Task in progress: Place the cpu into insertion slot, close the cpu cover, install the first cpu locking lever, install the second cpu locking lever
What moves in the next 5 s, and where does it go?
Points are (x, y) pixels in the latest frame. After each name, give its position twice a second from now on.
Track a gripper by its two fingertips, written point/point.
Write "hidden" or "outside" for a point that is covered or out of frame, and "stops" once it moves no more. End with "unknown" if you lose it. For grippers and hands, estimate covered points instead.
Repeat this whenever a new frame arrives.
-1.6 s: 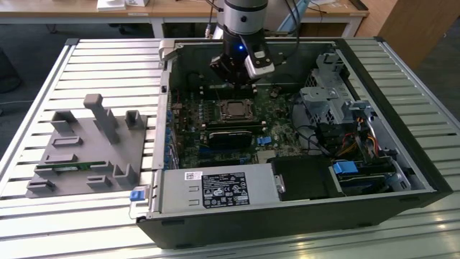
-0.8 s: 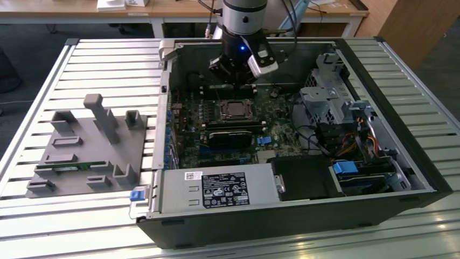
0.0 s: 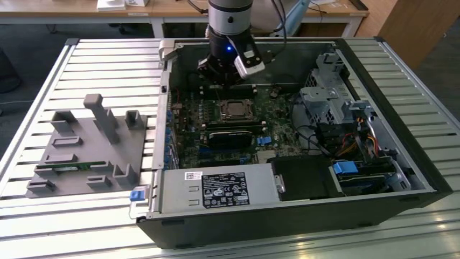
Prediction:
gripper: (225, 100)/(224, 100) (220, 100)/(220, 100) (215, 101)/(215, 101) (212, 101)/(212, 101) (210, 99)/(210, 99) (210, 97)/(210, 97) (210, 95)/(209, 95) (209, 93)/(209, 93) (209, 92)/(209, 92) (211, 92)/(210, 92) (214, 92)/(214, 92)

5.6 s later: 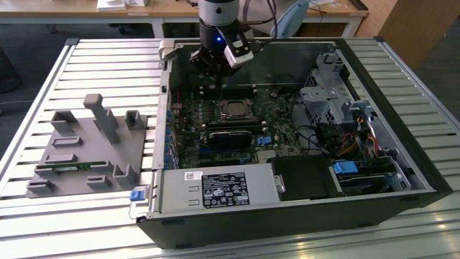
first metal CPU locking lever: (221, 92) (225, 93) (228, 94) (231, 95) stops
gripper: (219, 92)/(218, 92) (219, 92)/(219, 92) (220, 92)/(220, 92) (220, 93)/(220, 93) (223, 94)/(223, 94) (227, 95)/(227, 95) (227, 96)/(227, 96) (229, 96)/(229, 96) (231, 96)/(231, 96) stops

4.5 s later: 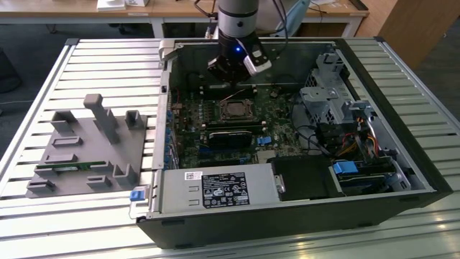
gripper: (232, 95)/(232, 95) (234, 96)/(233, 96) (235, 96)/(235, 96) (237, 97)/(237, 97) (238, 98)/(238, 98) (239, 99)/(239, 99) (239, 101)/(239, 101) stops

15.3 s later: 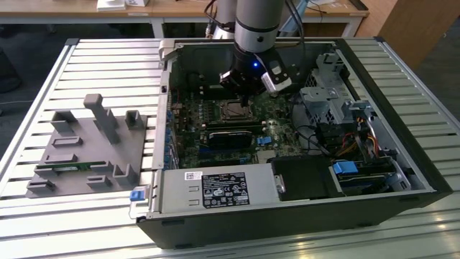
gripper: (244, 109)/(244, 109) (244, 111)/(244, 111) (244, 113)/(244, 113) (245, 115)/(245, 115) (243, 116)/(242, 116) (240, 118)/(240, 118) (237, 119)/(237, 119) (233, 120)/(233, 120) stops

